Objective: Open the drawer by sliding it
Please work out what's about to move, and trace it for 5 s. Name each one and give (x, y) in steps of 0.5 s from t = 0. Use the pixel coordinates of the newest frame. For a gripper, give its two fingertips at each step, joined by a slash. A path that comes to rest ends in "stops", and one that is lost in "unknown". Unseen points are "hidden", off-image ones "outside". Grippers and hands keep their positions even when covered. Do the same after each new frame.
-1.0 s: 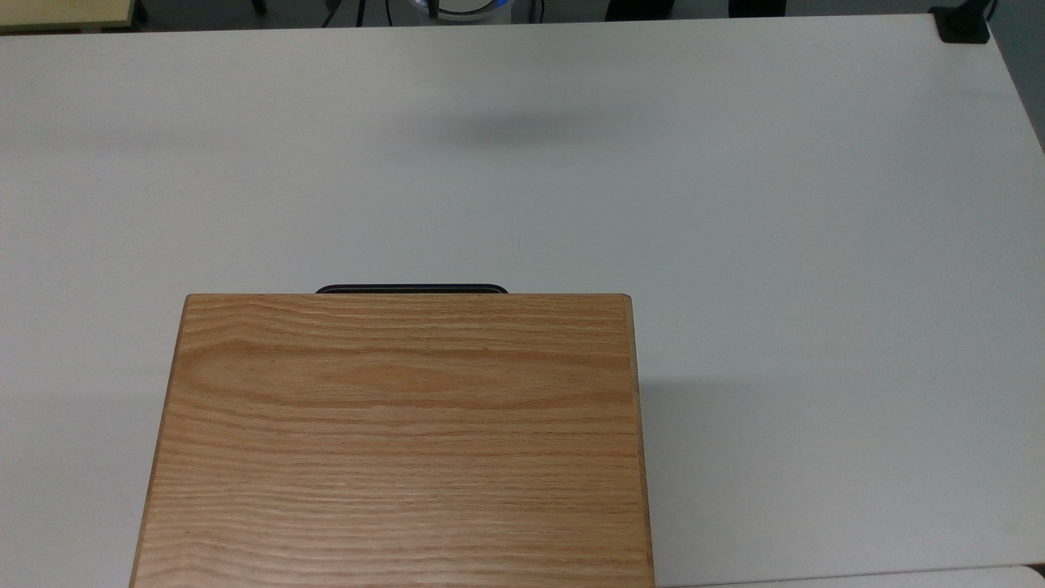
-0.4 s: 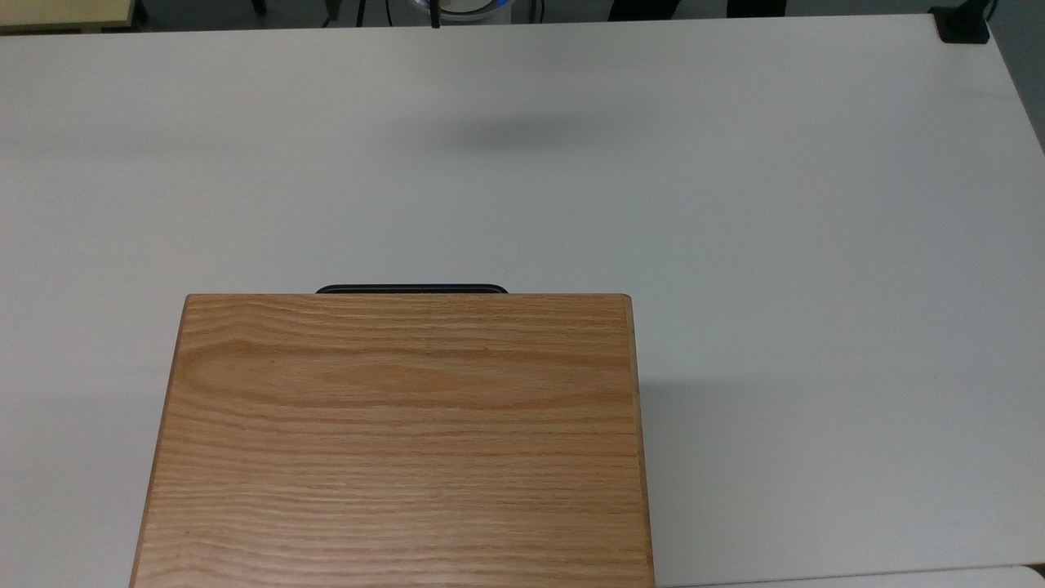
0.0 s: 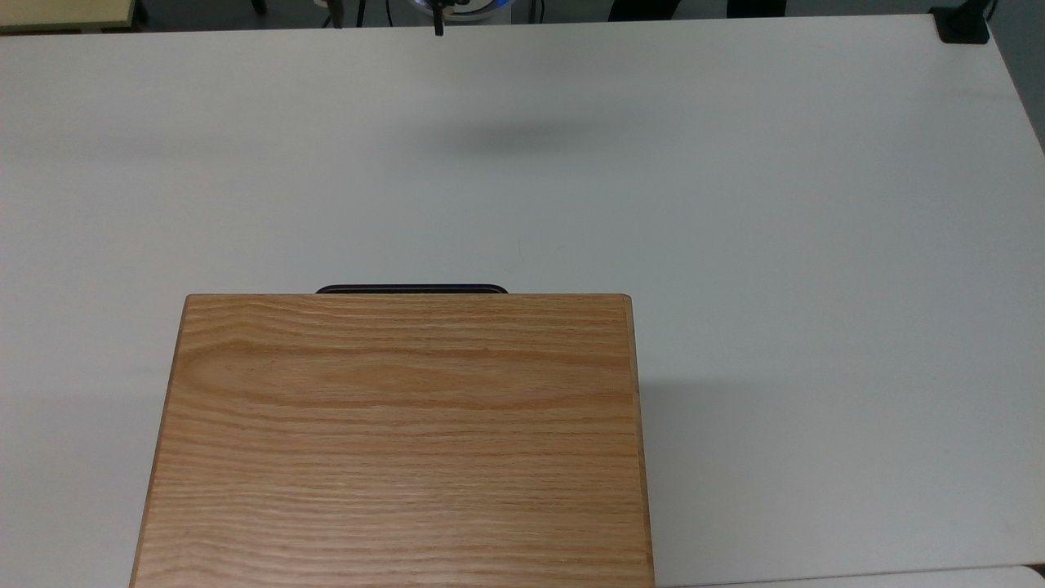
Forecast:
gripper: (345, 22)/(436, 28) (325, 12)/(409, 43) (357, 45)/(407, 101) (357, 104)/(365, 166) (363, 186)/(350, 237) (381, 245)/(364, 275) (402, 249)/(383, 276) (430, 270)/(422, 288) (429, 288)/(424, 301) (423, 296)/(420, 304) (418, 296)/(415, 301)

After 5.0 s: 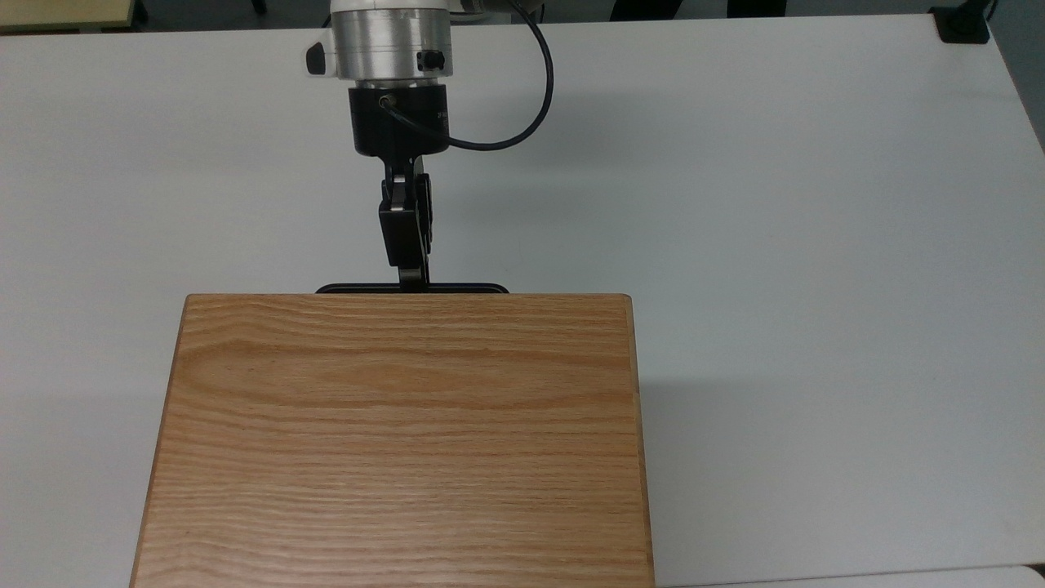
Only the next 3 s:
wooden drawer with black handle: (400, 472) (403, 438) (415, 300) (416, 289) stops
gripper: (418, 296)/(415, 301) (420, 262)/(418, 267) (425, 146)/(423, 151) (423, 110)/(417, 131) outside/(441, 36) outside (361, 20)/(448, 19)

